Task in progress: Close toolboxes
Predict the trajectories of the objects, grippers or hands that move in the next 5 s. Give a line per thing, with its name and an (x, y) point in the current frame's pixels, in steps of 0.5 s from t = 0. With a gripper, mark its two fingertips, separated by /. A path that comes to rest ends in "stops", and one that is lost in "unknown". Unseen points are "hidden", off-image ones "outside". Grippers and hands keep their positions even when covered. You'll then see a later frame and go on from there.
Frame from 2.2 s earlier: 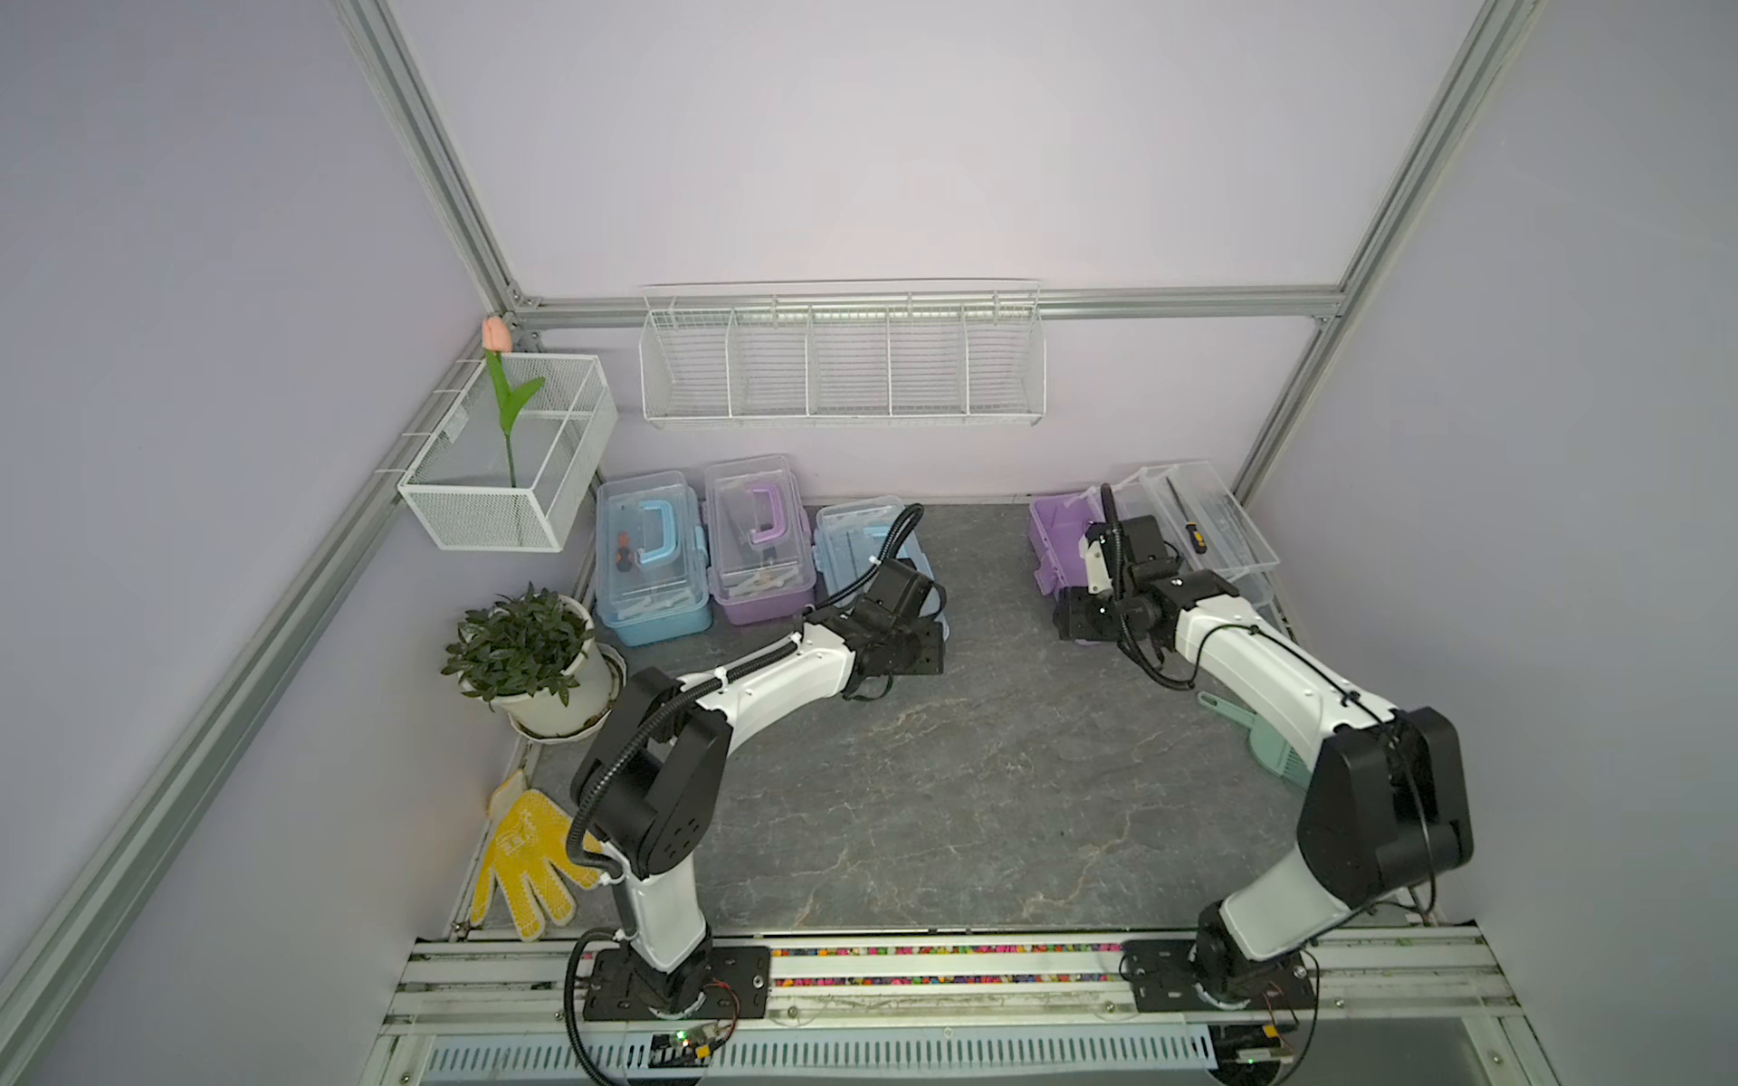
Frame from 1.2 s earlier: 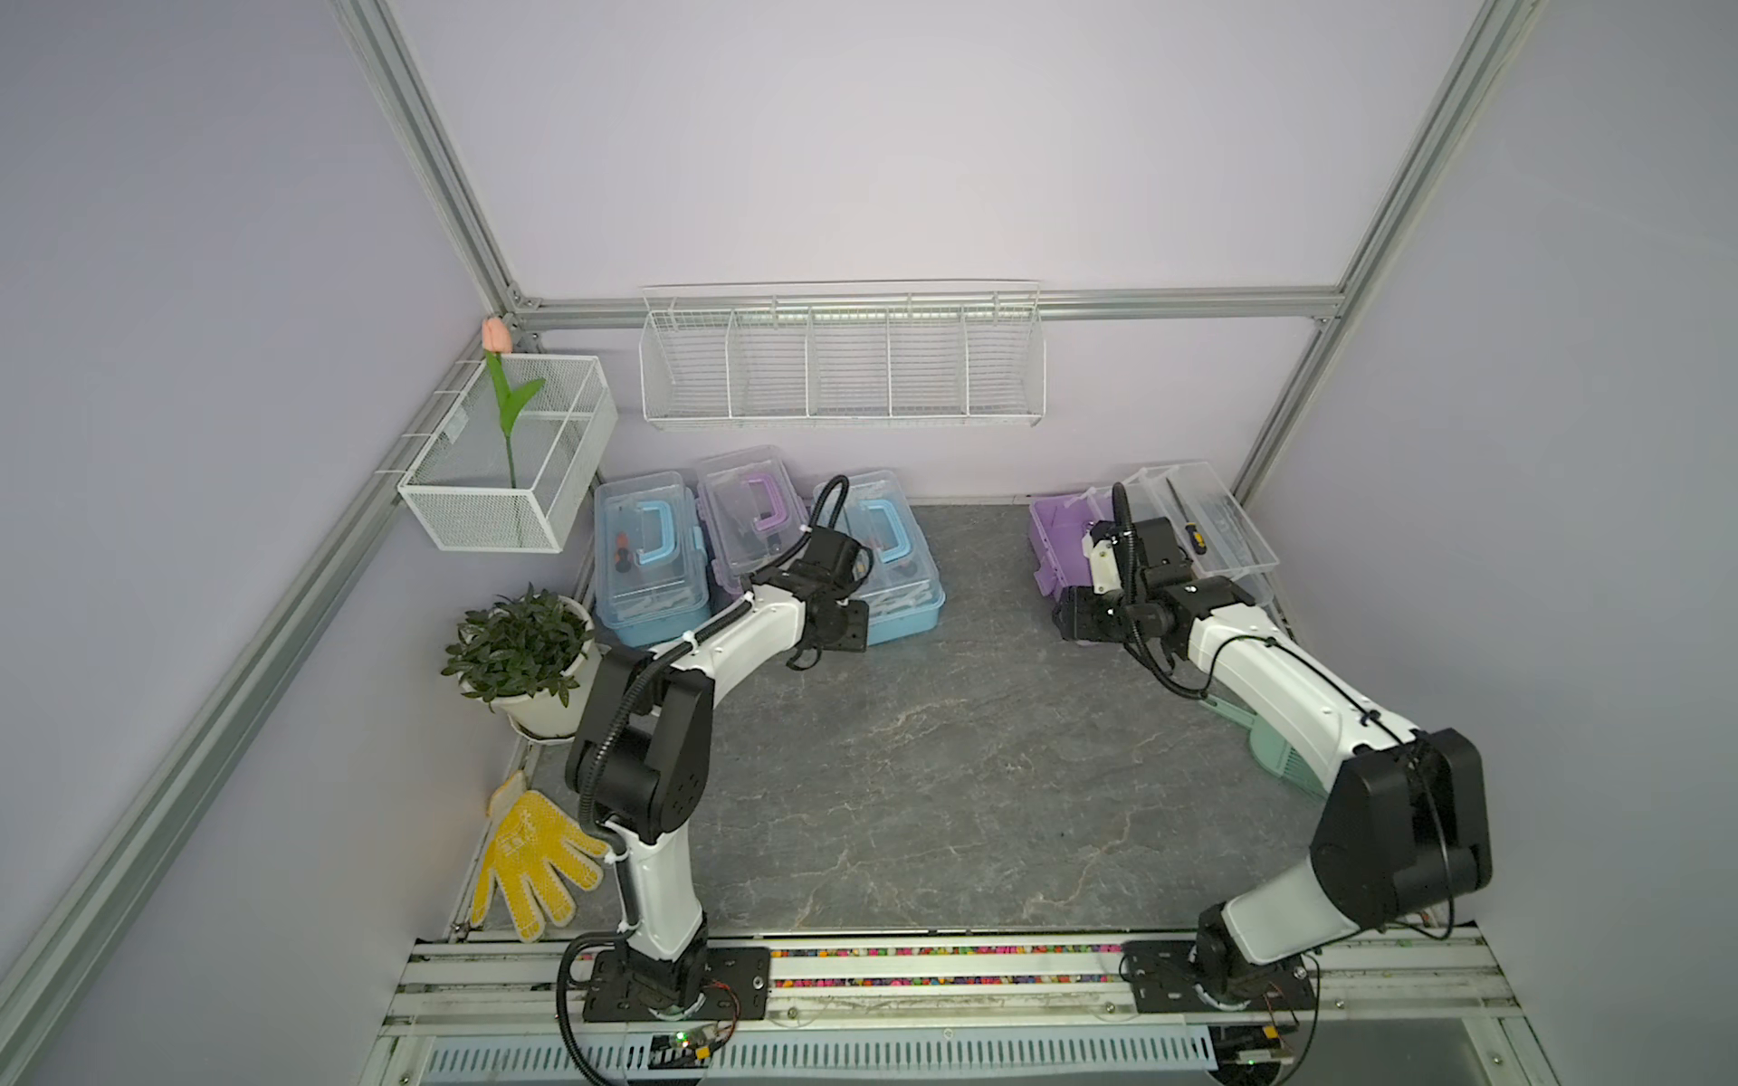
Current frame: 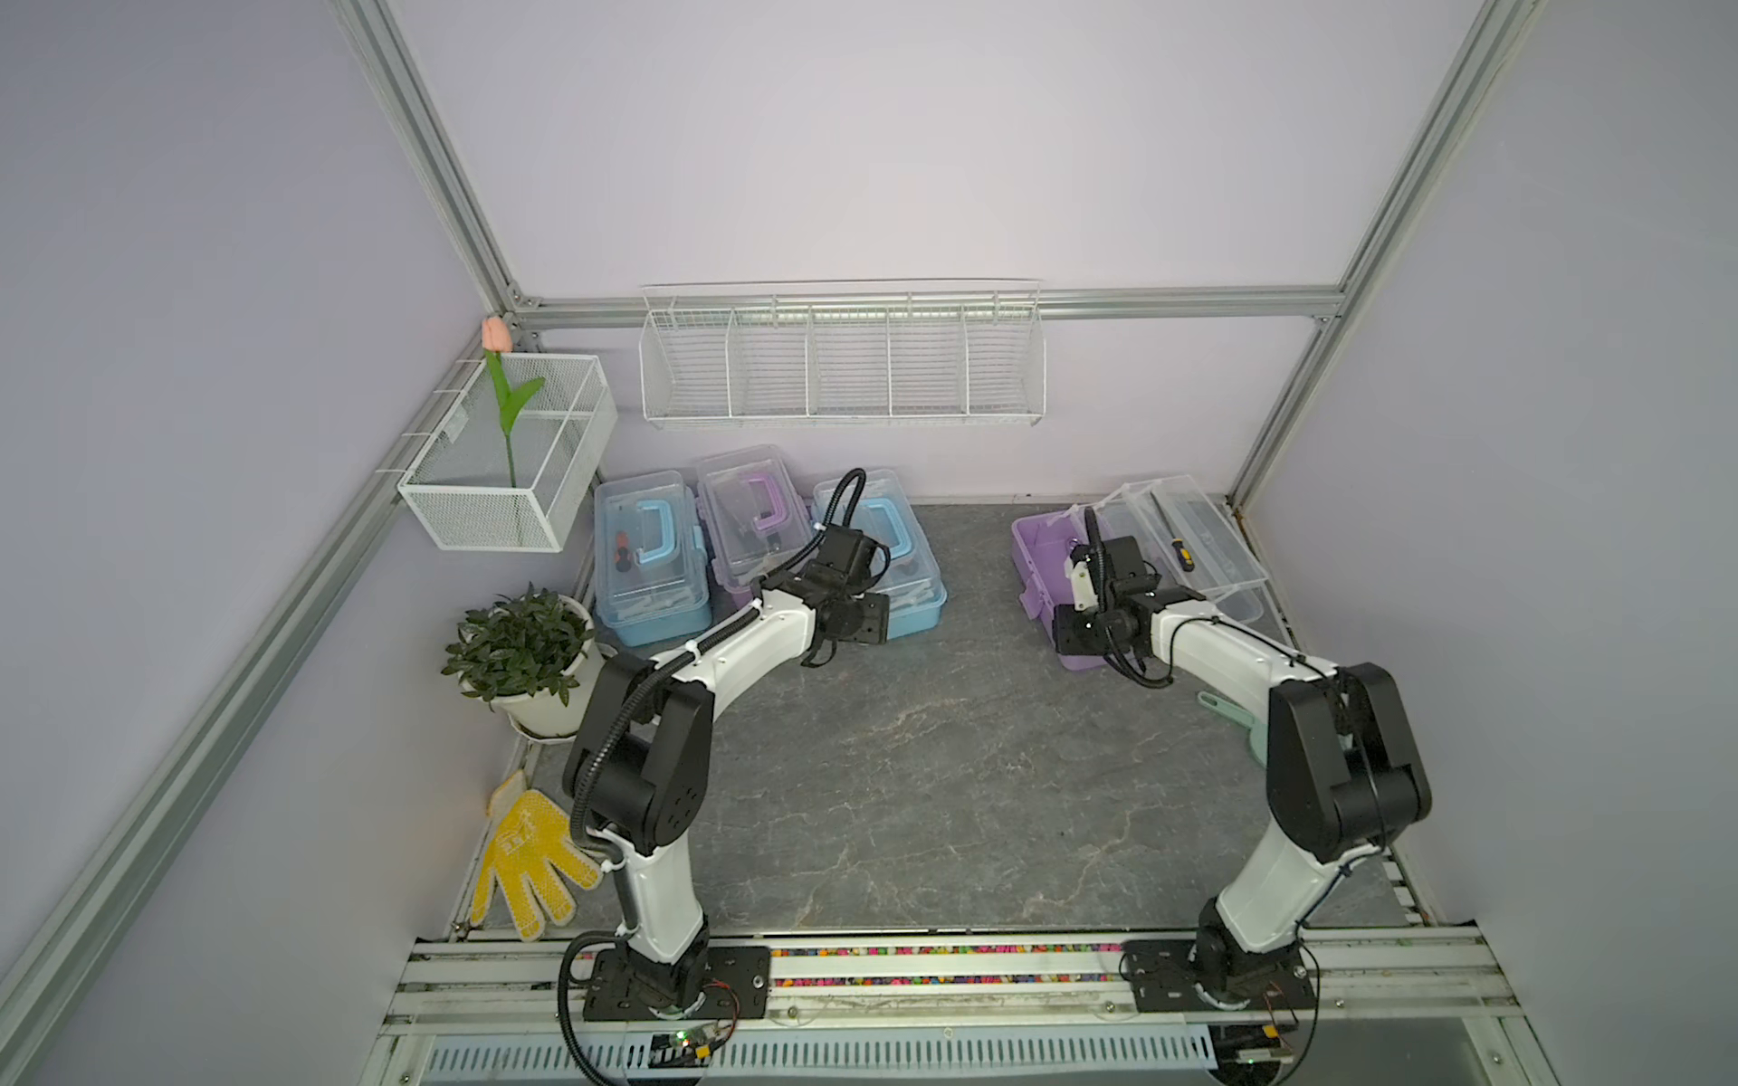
purple toolbox with clear lid: (1135, 565) (1118, 590) (1108, 605) (1084, 650) (1075, 668) (1075, 668) (1058, 679) (985, 722) (961, 736) (956, 744) (940, 757)
robot's left gripper: (838, 617)/(881, 621) (838, 592)/(893, 600) (867, 565)/(921, 576) (845, 587)/(902, 598) (867, 605)/(921, 619) (876, 626)/(928, 641) (863, 633)/(920, 650) (862, 639)/(918, 654) (855, 686)/(906, 690) (857, 723)/(908, 727) (840, 793)/(889, 793)
robot's right gripper: (1054, 636)/(1069, 636) (1039, 690)/(1053, 690) (1041, 690)/(1054, 691) (999, 745)/(1011, 743) (1039, 710)/(1076, 714) (1142, 597)/(1192, 617) (1088, 592)/(1132, 597) (1034, 619)/(1077, 620) (1066, 699)/(1112, 709) (1031, 702)/(1075, 707) (952, 666)/(993, 665)

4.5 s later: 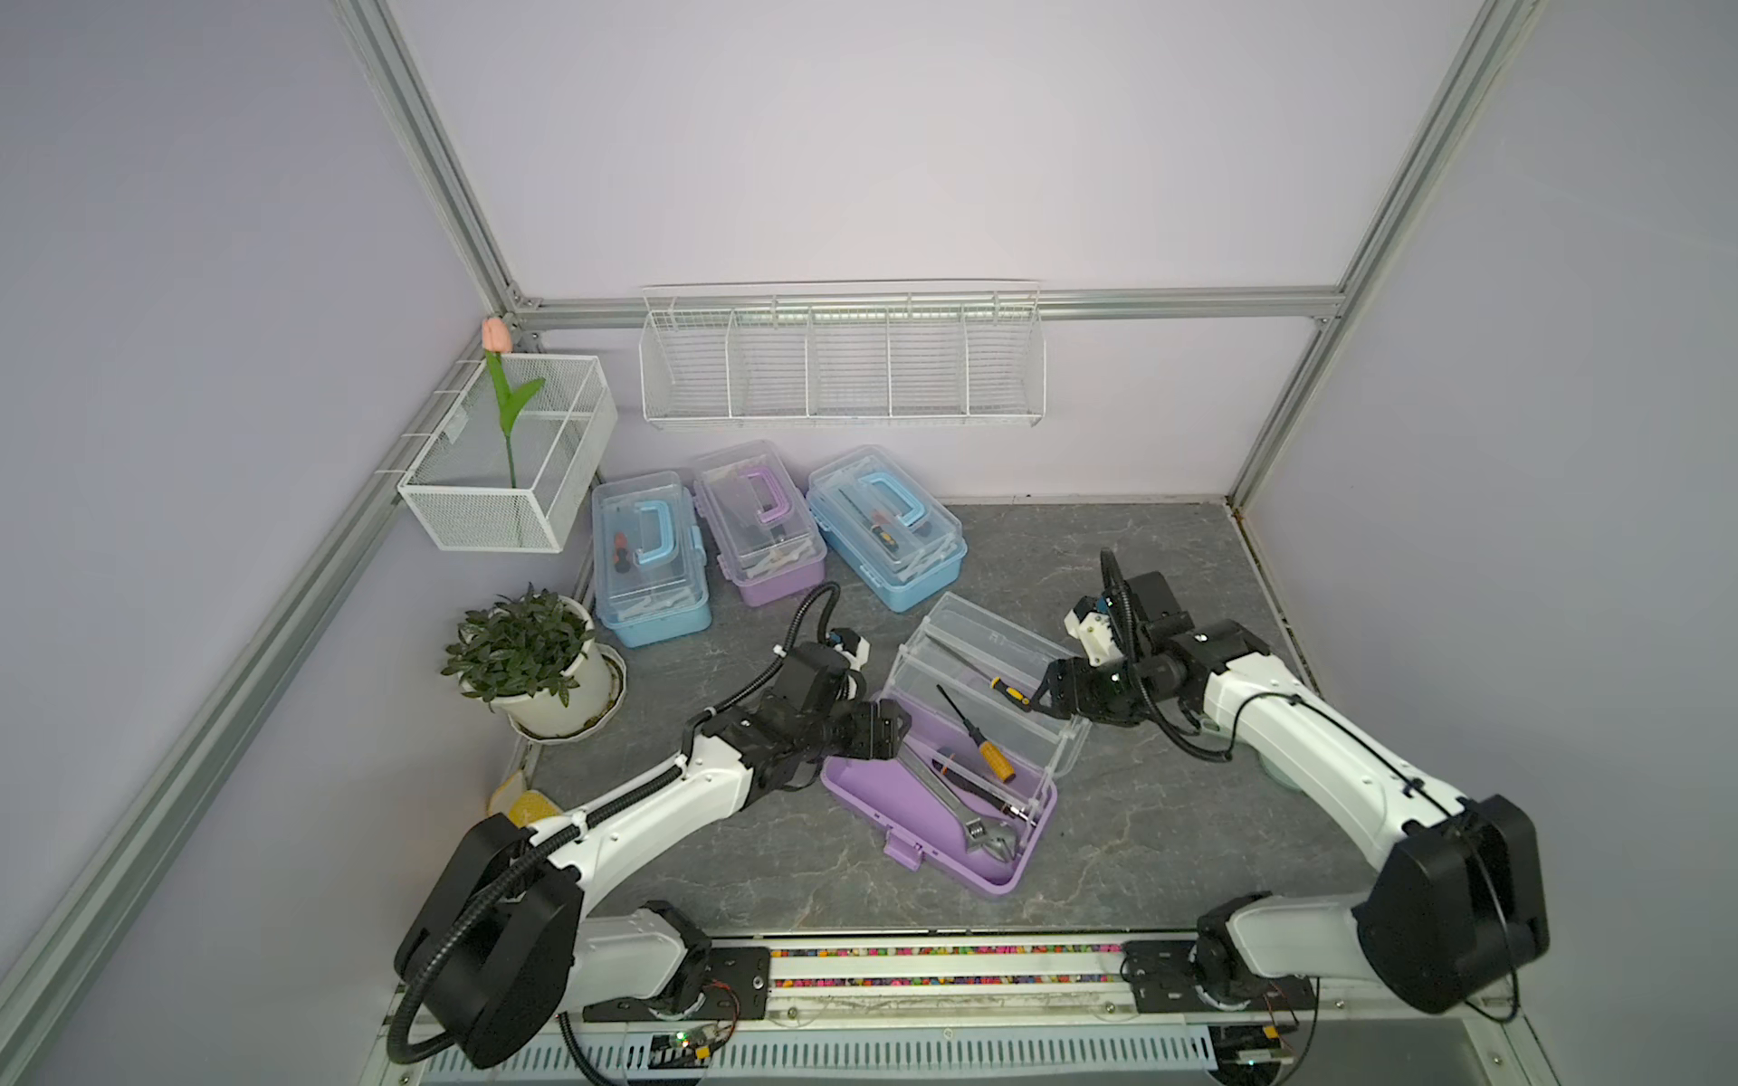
purple toolbox with clear lid: (956, 744) (940, 757) (939, 760) (940, 760) (940, 760) (940, 760) (940, 760) (932, 733) (916, 713) stops
robot's left gripper: (858, 719)/(909, 723) (840, 791)/(889, 791) (849, 796)/(898, 799) (830, 767)/(884, 769) (800, 756)/(855, 751) (802, 752)/(851, 745) (798, 733)/(848, 728) (784, 686)/(837, 683) stops
robot's right gripper: (1034, 705)/(1077, 710) (957, 669)/(997, 669) (995, 643)/(1047, 644) (1019, 710)/(1065, 711) (1033, 734)/(1068, 734) (1031, 751)/(1061, 752) (1058, 797)/(1090, 799) (1073, 763)/(1084, 763) (1022, 678)/(1063, 662) (1013, 730)/(1063, 735) (1004, 740)/(1031, 744)

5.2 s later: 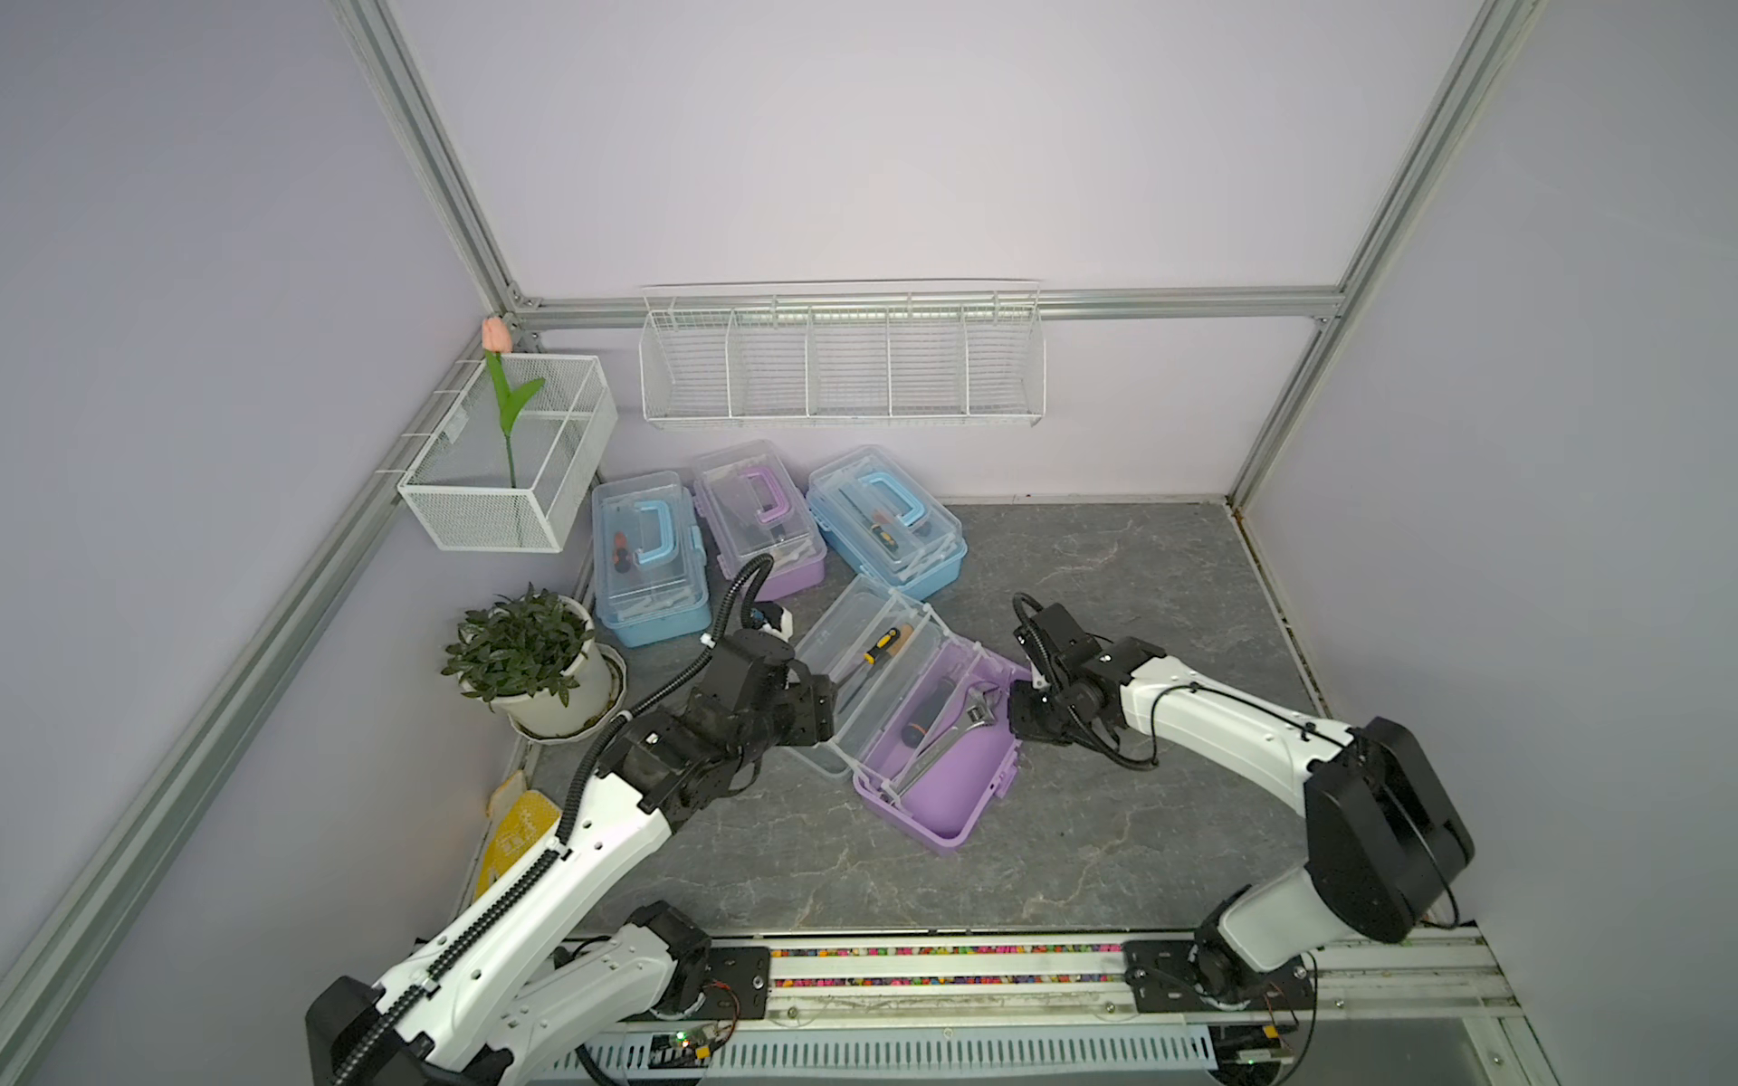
purple toolbox with clear lid: (907, 709) (948, 753) (967, 766) (966, 766) (964, 766) (936, 756) (907, 746) (910, 740) (921, 736) stops
robot's left gripper: (780, 691)/(833, 690) (774, 690)/(827, 687) (788, 728)/(831, 718) (816, 788)/(843, 778) (833, 771)/(838, 769) (806, 725)/(809, 725) (793, 715)/(797, 714) (818, 688)/(822, 688) (891, 671)/(916, 673) (934, 676)/(959, 679) (985, 677)/(1010, 681)
robot's right gripper: (1015, 726)/(1033, 729) (1062, 707)/(1069, 707) (1045, 693)/(1075, 697) (1044, 679)/(1070, 689) (1048, 686)/(1071, 695) (1049, 698)/(1066, 705) (1019, 704)/(1026, 707) (1012, 699)/(1018, 702) (994, 703)/(1000, 707) (1014, 695)/(1028, 703) (1038, 698)/(1056, 706)

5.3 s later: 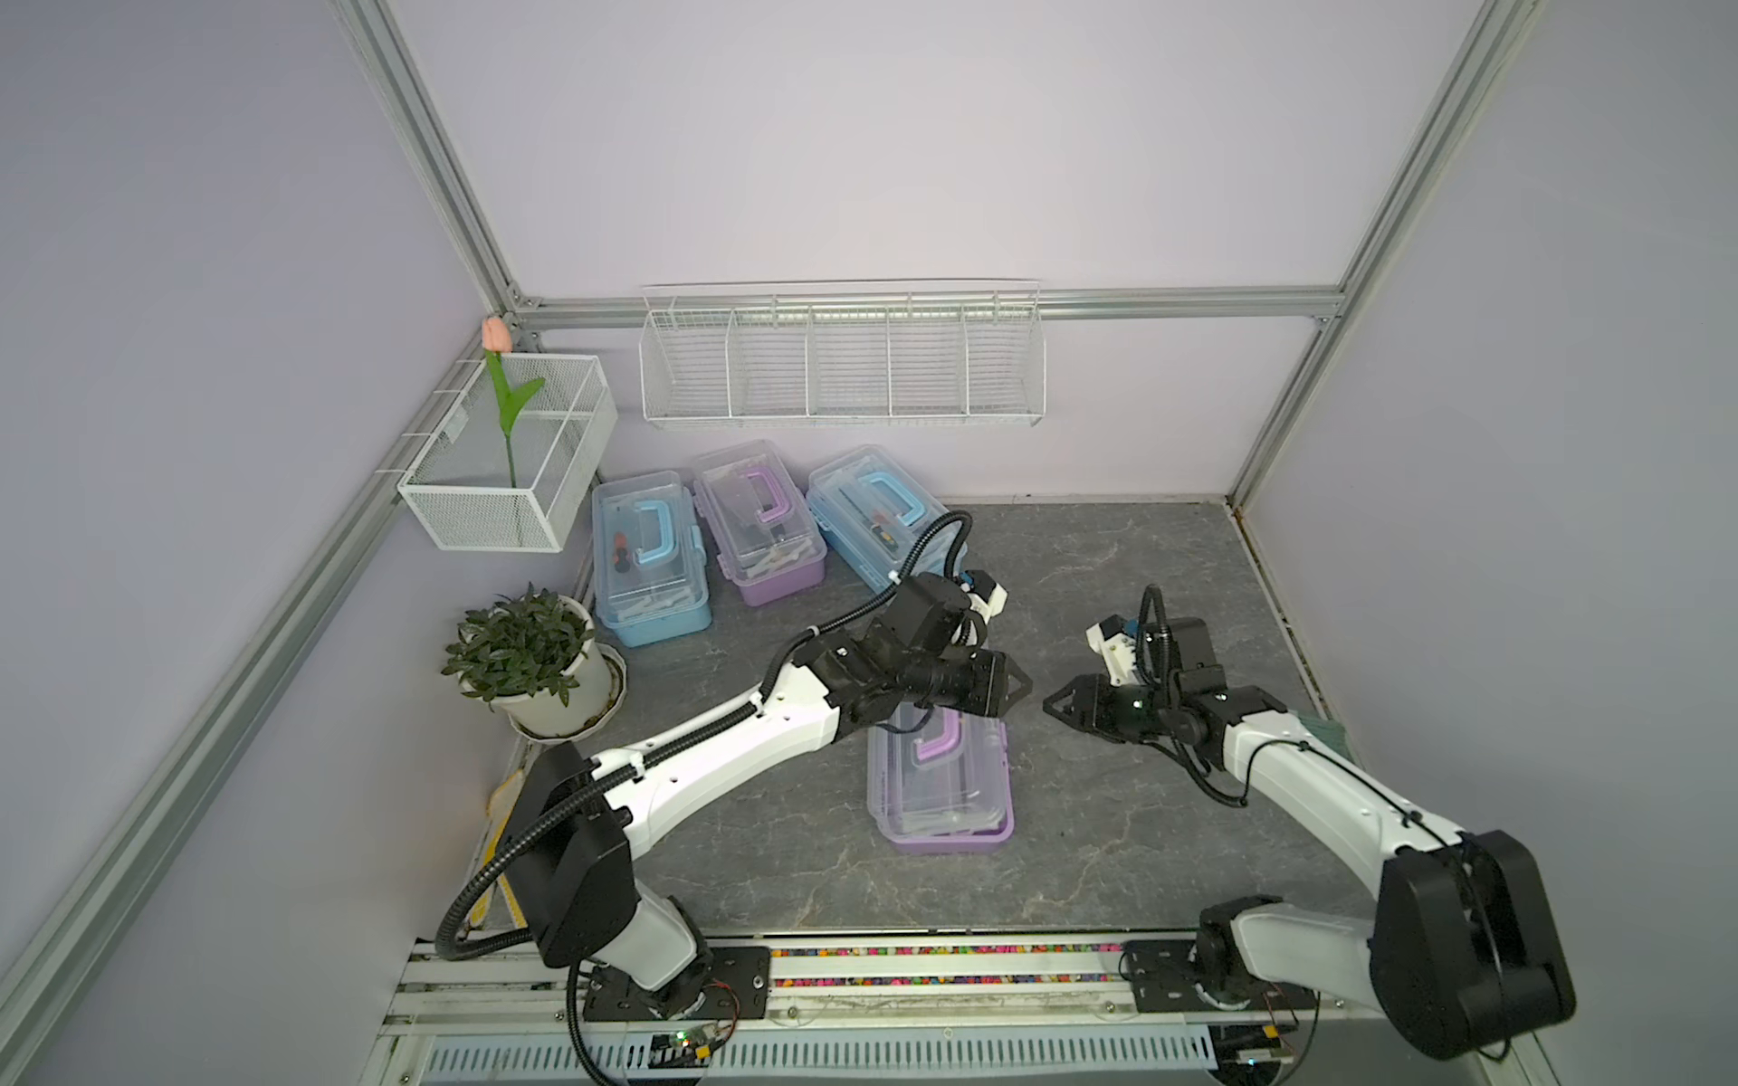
purple toolbox with clear lid: (940, 738) (945, 741) (945, 741) (939, 741) (911, 735) (893, 722) stops
robot's left gripper: (1004, 681)/(1030, 686) (897, 666)/(966, 675) (880, 707)/(951, 715) (887, 709)/(949, 711) (852, 705)/(903, 696) (839, 702)/(886, 689) (833, 701)/(880, 688) (827, 702)/(874, 689) (841, 698)/(891, 689) (843, 703)/(903, 692) (845, 703)/(905, 693)
robot's right gripper: (1044, 706)/(1064, 713) (1040, 707)/(1072, 717) (1044, 709)/(1078, 719) (1044, 711)/(1078, 721) (1015, 723)/(1041, 733) (969, 738)/(983, 752) (952, 719)/(958, 735) (958, 710)/(965, 723) stops

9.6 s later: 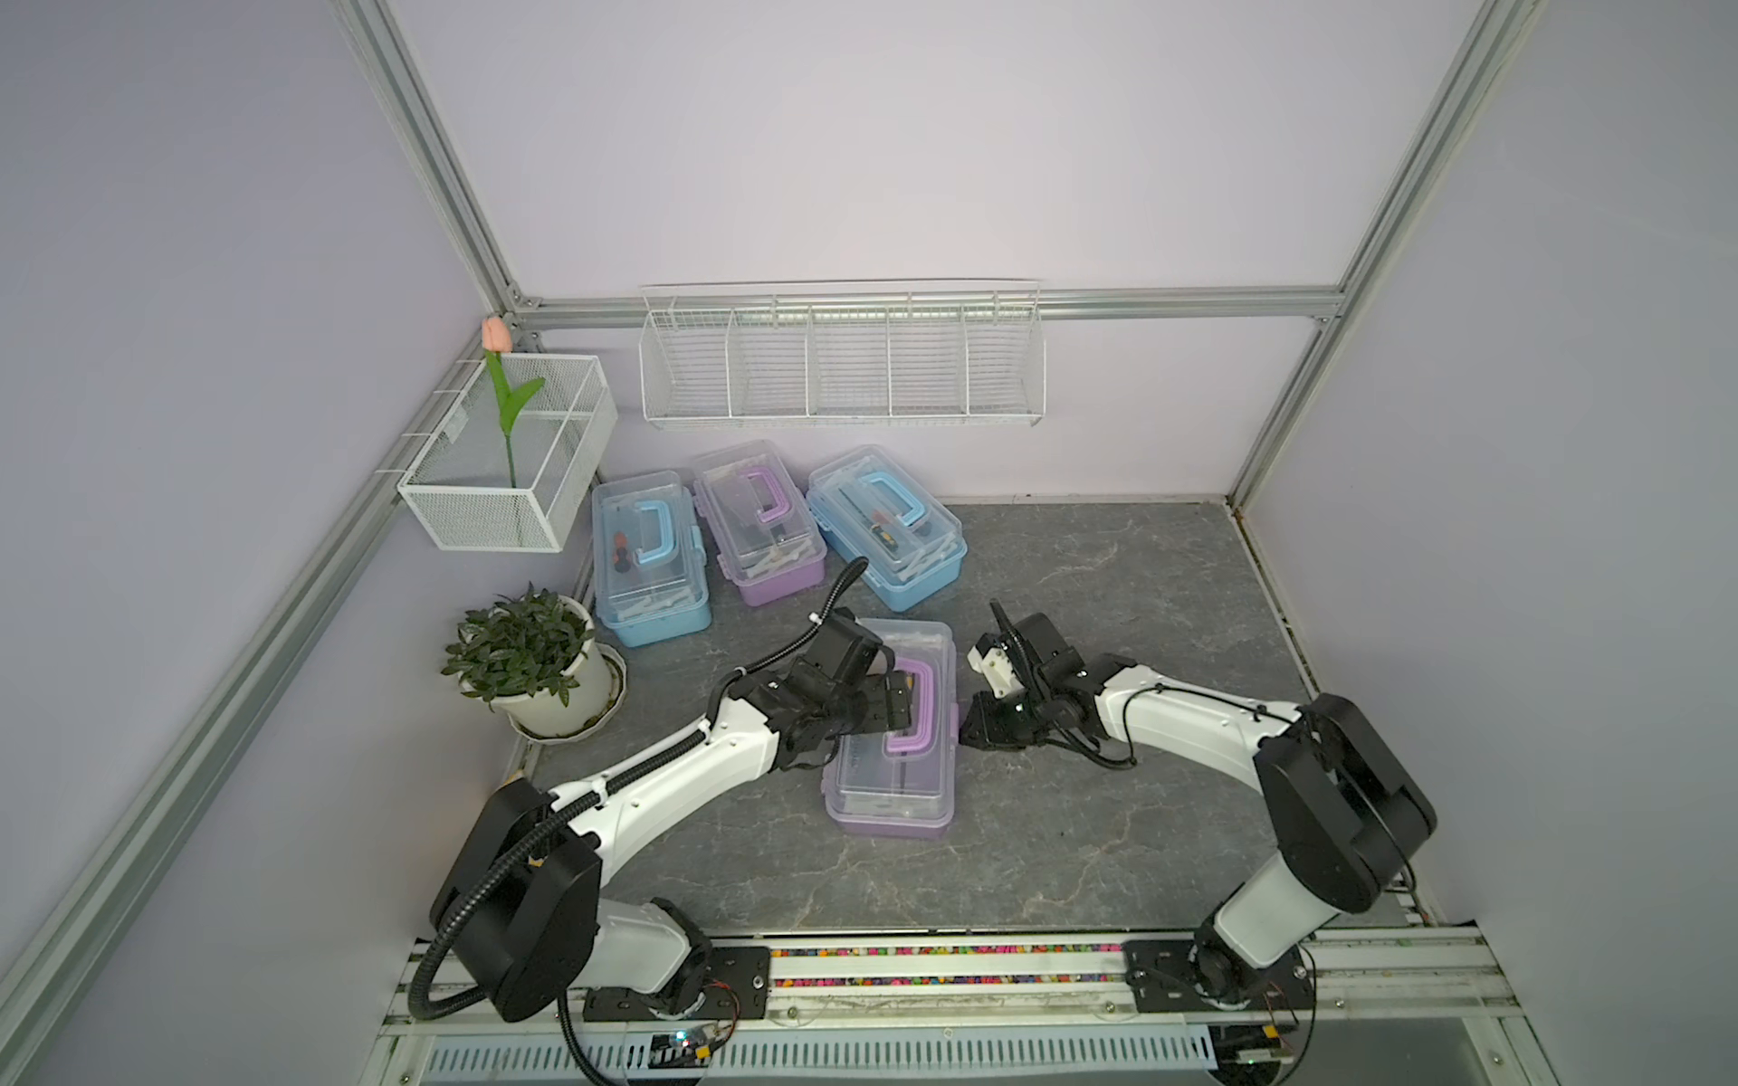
blue toolbox with clear lid: (885, 529) (885, 529) (885, 529) (885, 529) (885, 529) (885, 529) (862, 546) (842, 559) stops
purple toolbox with clear lid: (891, 728) (891, 728) (901, 728) (925, 728) (1046, 674) (1060, 581) (1012, 600) (975, 624) (986, 611) stops
robot's left gripper: (846, 708)/(909, 700) (842, 706)/(910, 699) (794, 660)/(868, 658) (781, 680)/(854, 679) (786, 678)/(858, 676) (793, 676)/(863, 673) (792, 676)/(862, 672) (792, 676)/(862, 672) (793, 677)/(864, 673) (779, 668)/(852, 664) (645, 661)/(717, 638)
robot's right gripper: (956, 738)/(966, 738) (965, 701)/(1005, 696) (917, 705)/(964, 693) (939, 706)/(973, 697) (1078, 658)/(1106, 660) (1090, 557)/(1114, 560) (1019, 554)/(1041, 551) (1000, 593)/(1022, 592) (1016, 569)/(1034, 574) (1019, 578)/(1057, 581) (1118, 624)/(1171, 639)

